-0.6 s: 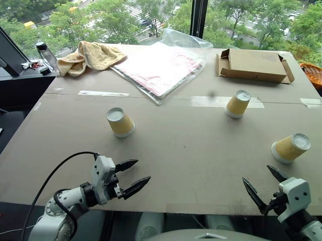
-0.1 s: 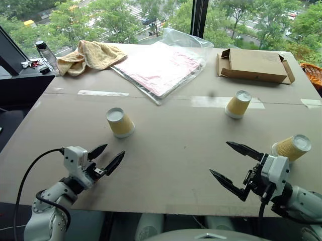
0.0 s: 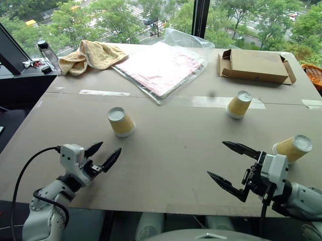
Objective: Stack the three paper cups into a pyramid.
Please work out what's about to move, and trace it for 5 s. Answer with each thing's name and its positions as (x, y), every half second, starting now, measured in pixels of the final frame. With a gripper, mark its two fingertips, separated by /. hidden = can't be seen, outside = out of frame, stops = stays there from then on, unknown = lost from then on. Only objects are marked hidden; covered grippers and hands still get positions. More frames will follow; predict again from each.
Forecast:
yellow paper cup: (121, 123) (143, 124) (166, 126) (178, 132) stops
yellow paper cup: (290, 148) (290, 148) (290, 148) (290, 148) (290, 148) (284, 145) (247, 129) (227, 134) (207, 139) (199, 141) (199, 141)
left gripper: (103, 142)/(121, 148) (134, 129)/(147, 138) (165, 117)/(174, 129) (179, 114)/(185, 130) (177, 113)/(181, 134) (184, 128)/(183, 155) (163, 117)/(171, 137) (150, 125)/(158, 145) (137, 133)/(145, 152) (134, 133)/(141, 153) (136, 132)/(143, 153)
right gripper: (222, 142)/(207, 171) (228, 147)/(211, 175) (234, 152)/(215, 178) (259, 148)/(233, 167) (300, 134)/(266, 140) (304, 135)/(280, 134) (262, 116)/(241, 124) (238, 121)/(219, 134) (214, 125)/(197, 144) (218, 112)/(202, 128) (243, 90)/(225, 98)

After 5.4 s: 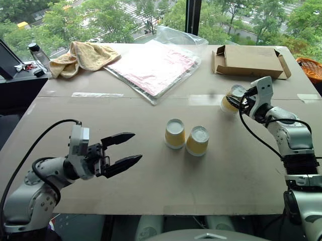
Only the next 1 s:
yellow paper cup: (233, 99) (192, 111) (192, 117)
left gripper: (135, 134)/(142, 155) (119, 139)/(125, 160) (123, 140)/(129, 161)
right gripper: (242, 90)/(225, 96) (199, 94)/(184, 114) (198, 97)/(186, 123)

